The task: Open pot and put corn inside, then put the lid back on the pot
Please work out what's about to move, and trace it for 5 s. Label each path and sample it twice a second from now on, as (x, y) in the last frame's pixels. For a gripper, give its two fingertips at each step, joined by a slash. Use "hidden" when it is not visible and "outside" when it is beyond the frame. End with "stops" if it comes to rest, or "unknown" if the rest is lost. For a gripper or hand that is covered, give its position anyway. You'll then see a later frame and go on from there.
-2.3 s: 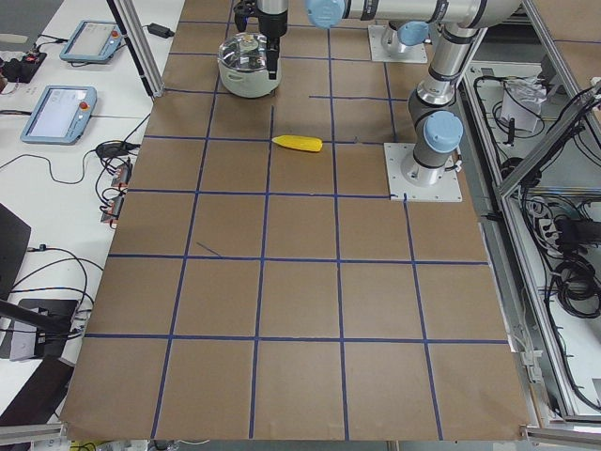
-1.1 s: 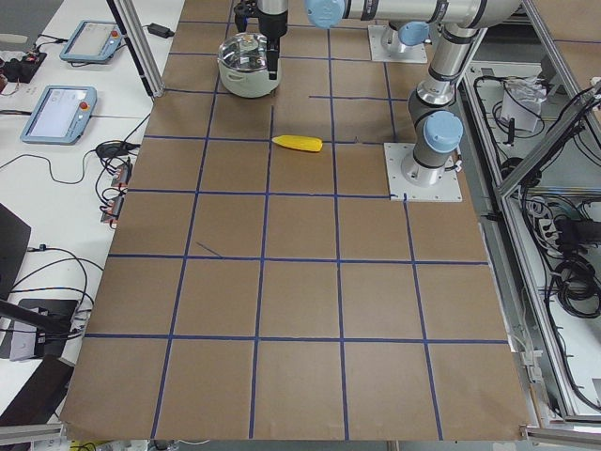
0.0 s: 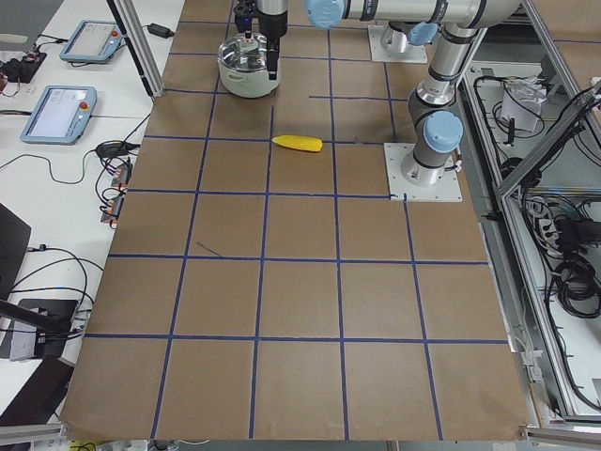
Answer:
glass pot lid: (248, 51) (248, 51) (248, 51) (248, 51) (251, 36) (255, 21) (260, 9) (269, 6) (278, 3) (283, 1) (283, 1)
robot's left gripper: (273, 79)/(274, 60) (273, 79)/(274, 60) (273, 79)/(274, 60) (273, 79)/(274, 60) (273, 79)/(274, 60) (274, 79)/(275, 60) (276, 89)/(278, 70) (290, 120)/(293, 101) (299, 147)/(302, 129) (304, 153)/(307, 136) (304, 153)/(306, 138)
robot's right gripper: (249, 38)/(249, 25) (245, 46)/(246, 33) (244, 49)/(245, 36) (245, 48)/(245, 40) (246, 41)/(247, 34) (250, 23)/(250, 16) outside outside outside stops

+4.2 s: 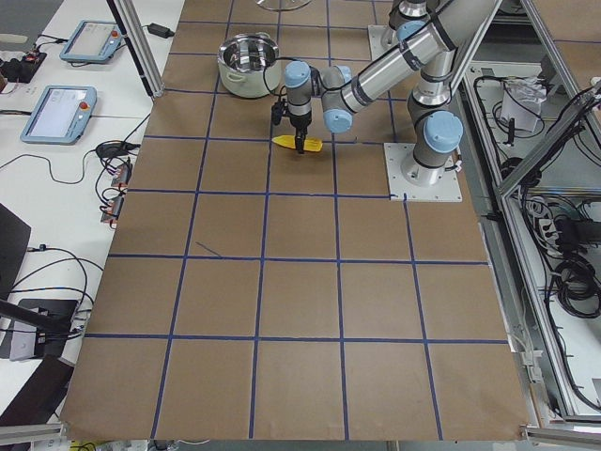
yellow corn cob: (298, 143) (291, 140) (284, 137) (268, 112) (251, 74) (247, 52) (243, 47) (244, 51) (245, 55) (246, 60) (247, 65)
robot's left gripper: (301, 152)/(304, 135) (304, 153)/(307, 137) (300, 149)/(301, 141) (274, 122)/(275, 117) (259, 78)/(260, 73) (256, 53)/(256, 48) (251, 53)/(252, 48) (253, 58)/(253, 53) (252, 61)/(252, 49) (248, 58)/(249, 41) (239, 60)/(242, 42)

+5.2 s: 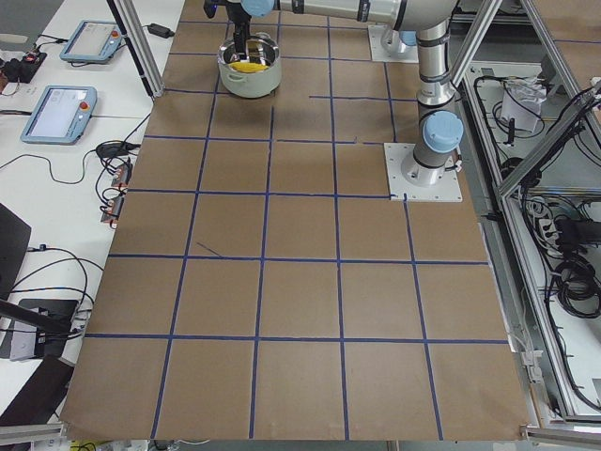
robot's left gripper: (243, 59)/(247, 41) (262, 52)/(266, 33) (280, 67)/(283, 47) (285, 77)/(287, 58) (283, 79)/(284, 60) stops
robot's right gripper: outside (263, 11)/(263, 4) (251, 35)/(251, 28) (246, 43)/(246, 36) stops

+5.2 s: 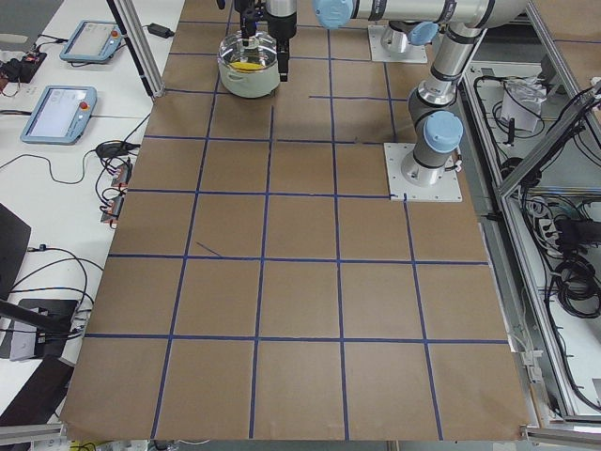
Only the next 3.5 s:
robot's right gripper: (246, 46)/(246, 38) (246, 46)/(246, 38) (245, 46)/(245, 38) (244, 47)/(244, 39) (241, 41)/(241, 33) (238, 22)/(238, 11) outside outside

